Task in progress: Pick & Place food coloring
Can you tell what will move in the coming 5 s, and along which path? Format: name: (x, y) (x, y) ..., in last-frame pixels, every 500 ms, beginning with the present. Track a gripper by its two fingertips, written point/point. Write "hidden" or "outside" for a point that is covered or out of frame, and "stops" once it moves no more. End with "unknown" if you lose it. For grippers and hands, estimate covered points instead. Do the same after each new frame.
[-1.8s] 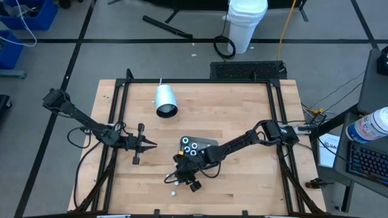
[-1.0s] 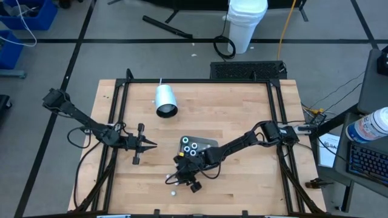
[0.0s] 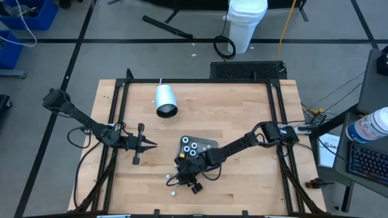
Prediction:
robot's right gripper: (180, 185)/(177, 180) (178, 186)/(175, 181) (178, 185)/(176, 181) (178, 184)/(177, 182) (178, 184)/(177, 182) (179, 182)/(178, 180) (181, 179)/(180, 177) (185, 178)/(184, 175) (191, 183)/(190, 181) (193, 176)/(192, 174) (201, 166)/(200, 164)

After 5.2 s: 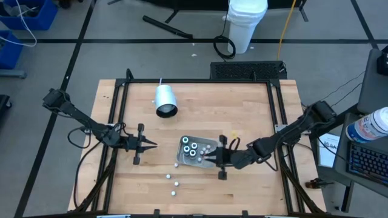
robot's right gripper: (204, 159)/(204, 157) (206, 153)/(206, 151) (205, 150)/(205, 148) (204, 148)/(205, 146) (204, 151)/(204, 149) (204, 151)/(204, 149) (203, 147)/(203, 145) (200, 145)/(201, 143) (198, 147)/(199, 145) (198, 146)/(198, 145) (200, 142)/(200, 142)

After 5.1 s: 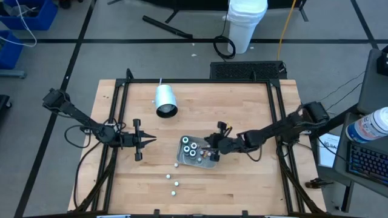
robot's left gripper: (157, 138)/(157, 139) (157, 138)/(157, 140) (157, 139)/(157, 141) (157, 139)/(157, 141) (157, 138)/(157, 140) (168, 161)/(167, 163) (167, 182)/(166, 184) (172, 174)/(170, 182) stops
robot's right gripper: (203, 139)/(203, 139) (212, 157)/(212, 157) (226, 140)/(226, 140) (234, 135)/(234, 135) (235, 142)/(235, 142) stops

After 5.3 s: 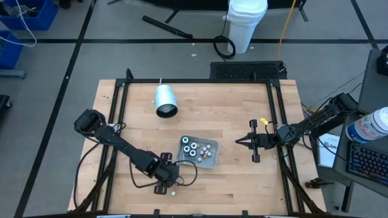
robot's left gripper: (173, 172)/(171, 182) (171, 174)/(169, 183) (172, 174)/(170, 184) (171, 173)/(170, 181) (169, 178)/(168, 180) (165, 172)/(164, 174) (162, 155)/(161, 158) (172, 157)/(171, 160) (191, 163)/(190, 166) (209, 164)/(208, 167) (216, 153)/(215, 156)

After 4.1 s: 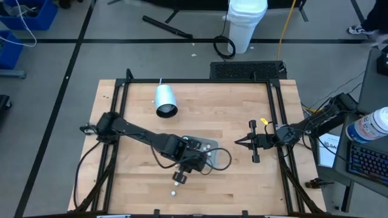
robot's left gripper: (195, 163)/(194, 166) (213, 163)/(212, 166) (214, 151)/(213, 154) (209, 152)/(208, 155) (208, 153)/(206, 155) (207, 152)/(206, 155) (214, 150)/(210, 158) (184, 147)/(181, 154) (171, 152)/(171, 153) (172, 155)/(172, 155) (169, 156)/(169, 156)

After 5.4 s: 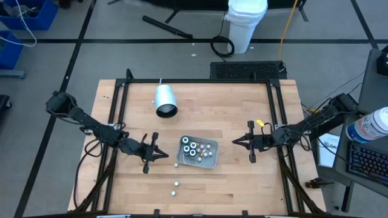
robot's left gripper: (170, 157)/(169, 157) (170, 156)/(170, 157) (172, 150)/(172, 152) (169, 135)/(169, 136) stops
robot's right gripper: (232, 142)/(232, 142) (226, 137)/(226, 137) (195, 157)/(195, 156) (173, 175)/(173, 169) (177, 188)/(176, 182) stops

